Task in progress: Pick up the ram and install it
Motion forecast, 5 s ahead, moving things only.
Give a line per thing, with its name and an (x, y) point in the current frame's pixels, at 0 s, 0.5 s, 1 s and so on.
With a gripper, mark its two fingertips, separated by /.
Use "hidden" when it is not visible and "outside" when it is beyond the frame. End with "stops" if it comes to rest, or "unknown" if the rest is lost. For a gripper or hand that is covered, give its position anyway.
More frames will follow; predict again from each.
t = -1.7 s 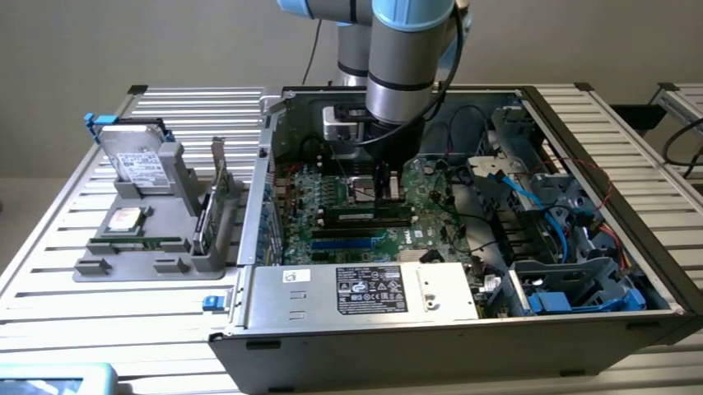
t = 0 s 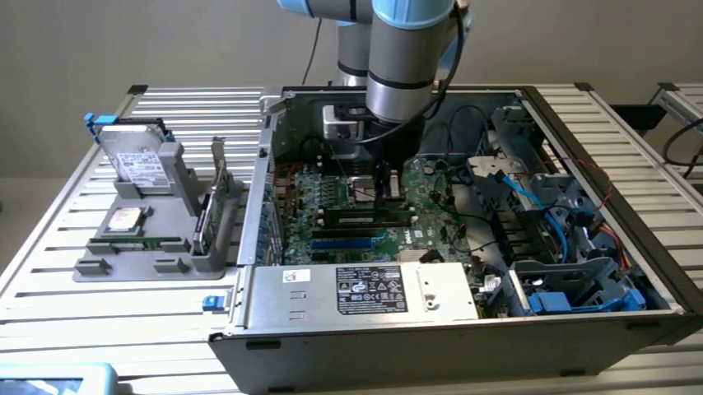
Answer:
gripper: (380, 210)/(381, 216) (381, 203)/(382, 209) (384, 199)/(385, 205) (388, 198)/(390, 203) (388, 198)/(390, 204) (388, 198)/(390, 204) (389, 200)/(389, 201) (390, 202)/(390, 202) (391, 205)/(391, 205) stops

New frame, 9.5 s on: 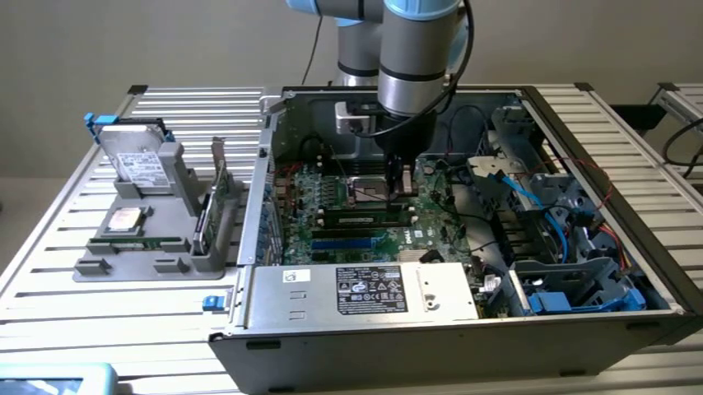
gripper: (393, 211)/(393, 212) (393, 212)/(393, 212) (393, 213)/(393, 213) (392, 213)/(393, 213) (392, 212)/(392, 213) (389, 207)/(389, 207) (377, 207)/(378, 207) (367, 207)/(367, 208) (360, 209)/(360, 209) stops

